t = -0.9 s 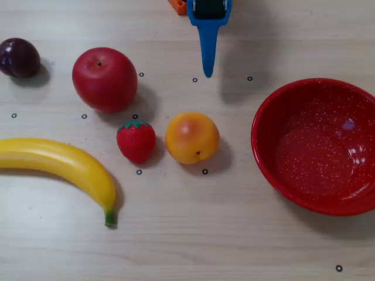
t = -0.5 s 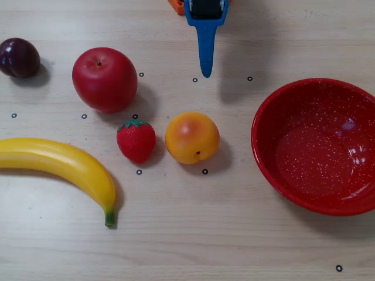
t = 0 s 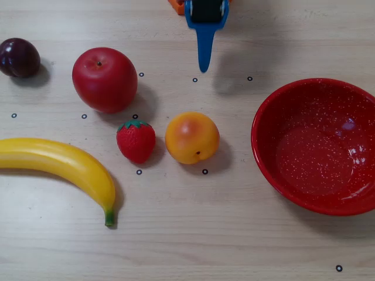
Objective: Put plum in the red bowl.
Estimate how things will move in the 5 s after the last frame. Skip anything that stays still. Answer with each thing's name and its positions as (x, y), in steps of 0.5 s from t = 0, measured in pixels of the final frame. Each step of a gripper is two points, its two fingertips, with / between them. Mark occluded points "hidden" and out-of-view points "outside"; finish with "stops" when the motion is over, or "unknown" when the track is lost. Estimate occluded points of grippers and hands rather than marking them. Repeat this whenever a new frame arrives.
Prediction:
blue robot gripper: (203, 67)/(203, 71) (185, 24)/(184, 28) (103, 7)/(95, 8) (23, 0)/(15, 22) (7, 10)/(0, 53) (11, 17)/(0, 67) (16, 30)/(0, 81) (19, 42)/(0, 90) (21, 45)/(0, 93) (27, 50)/(3, 95) (27, 50)/(4, 95)

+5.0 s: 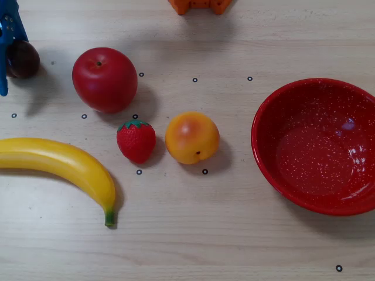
dark purple plum: (18, 59) (18, 59) (14, 55) (2, 42) (63, 34) (222, 24) (331, 53) (342, 124) (335, 150) (341, 164) (345, 172)
blue robot gripper: (27, 50)/(4, 95) (27, 50)/(11, 91) (22, 47)/(13, 81) (4, 36)/(2, 68) (68, 29)/(67, 65) (222, 15)/(243, 49) (316, 46)/(358, 82) (328, 111)/(366, 152) (314, 118)/(374, 160) (264, 73)/(289, 95) (211, 52)/(212, 58)

